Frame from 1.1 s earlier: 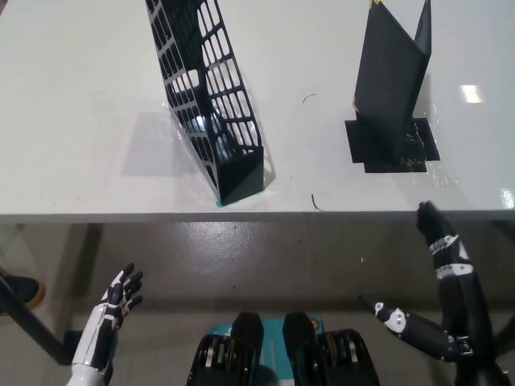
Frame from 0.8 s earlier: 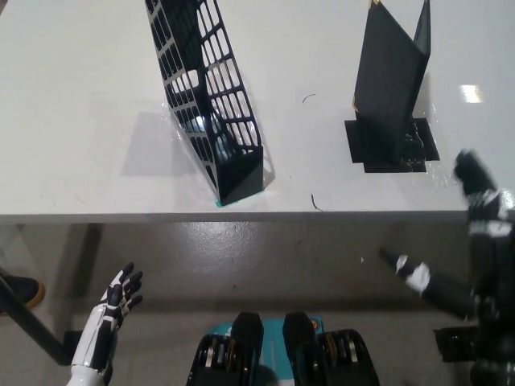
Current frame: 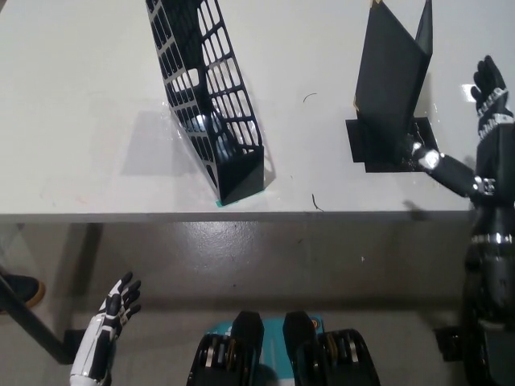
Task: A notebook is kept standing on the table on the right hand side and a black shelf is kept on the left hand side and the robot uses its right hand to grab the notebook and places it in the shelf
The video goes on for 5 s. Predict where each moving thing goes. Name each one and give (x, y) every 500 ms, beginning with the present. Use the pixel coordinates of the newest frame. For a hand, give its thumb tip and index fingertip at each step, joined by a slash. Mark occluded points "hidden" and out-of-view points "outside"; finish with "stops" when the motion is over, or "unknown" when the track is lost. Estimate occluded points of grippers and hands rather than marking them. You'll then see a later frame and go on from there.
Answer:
black notebook: (393, 79) (393, 79) (398, 78) (403, 69) (409, 34) (380, 4) hidden (241, 0) (221, 28) (216, 56) (208, 82)
right robot hand: (400, 138)/(488, 57) (370, 107)/(440, 47) (379, 73)/(437, 54) (397, 51)/(453, 47) (405, 6)/(471, 10) (380, 1)/(442, 1) outside outside (199, 0)/(251, 0) (186, 16)/(237, 0) (152, 17)/(224, 0)

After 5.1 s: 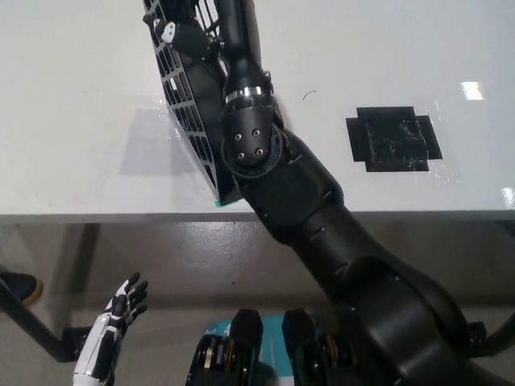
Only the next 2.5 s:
right robot hand: (146, 18)/(221, 0) outside (385, 0)/(513, 0) (373, 98)/(480, 64) (354, 261)/(421, 171) (353, 310)/(405, 236)

